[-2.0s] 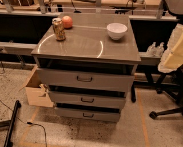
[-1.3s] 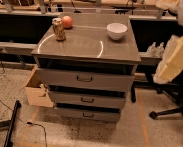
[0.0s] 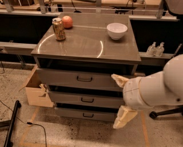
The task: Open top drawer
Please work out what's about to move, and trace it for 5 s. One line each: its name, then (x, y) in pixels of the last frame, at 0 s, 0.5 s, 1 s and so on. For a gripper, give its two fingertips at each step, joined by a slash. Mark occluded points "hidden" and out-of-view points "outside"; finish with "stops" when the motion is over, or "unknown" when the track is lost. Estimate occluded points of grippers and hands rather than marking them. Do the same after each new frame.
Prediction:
white gripper with yellow fingers: (112, 76)/(115, 127) (107, 76)/(109, 123) (106, 76)/(106, 122) (111, 72)/(109, 114) (113, 70)/(110, 109) (112, 69)/(109, 105) (109, 67)/(108, 101) (108, 70)/(108, 99) (108, 73)/(108, 92) (111, 85)/(112, 90) (114, 87)/(114, 90)

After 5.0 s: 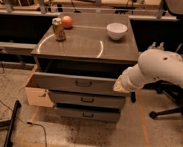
gray drawer with black handle: (85, 77) (85, 77) (85, 77) (85, 77) (85, 77) (85, 77) (85, 77) (84, 78) (84, 80) (83, 84) (83, 83)
white gripper with yellow fingers: (114, 87)/(114, 90) (111, 83)/(111, 89) (110, 75)/(110, 90) (109, 71)/(109, 93) (109, 67)/(110, 98) (109, 69)/(110, 98) (108, 77)/(108, 93) (108, 79)/(108, 92) (109, 84)/(109, 92) (108, 89)/(108, 98) (106, 83)/(107, 94)

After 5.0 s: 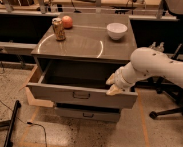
gray drawer with black handle: (83, 83) (83, 83) (83, 83) (83, 83) (83, 83) (83, 83) (83, 83) (83, 85) (83, 87) (82, 89) (81, 92)
white gripper with yellow fingers: (106, 83)/(107, 94) (106, 71)/(109, 98) (106, 71)/(107, 90) (106, 76)/(107, 82) (106, 79)/(106, 81) (106, 82)/(106, 84) (105, 85)/(105, 87) (104, 89)/(105, 91) (103, 93)/(104, 96) (102, 97)/(103, 100) (102, 101)/(102, 104)

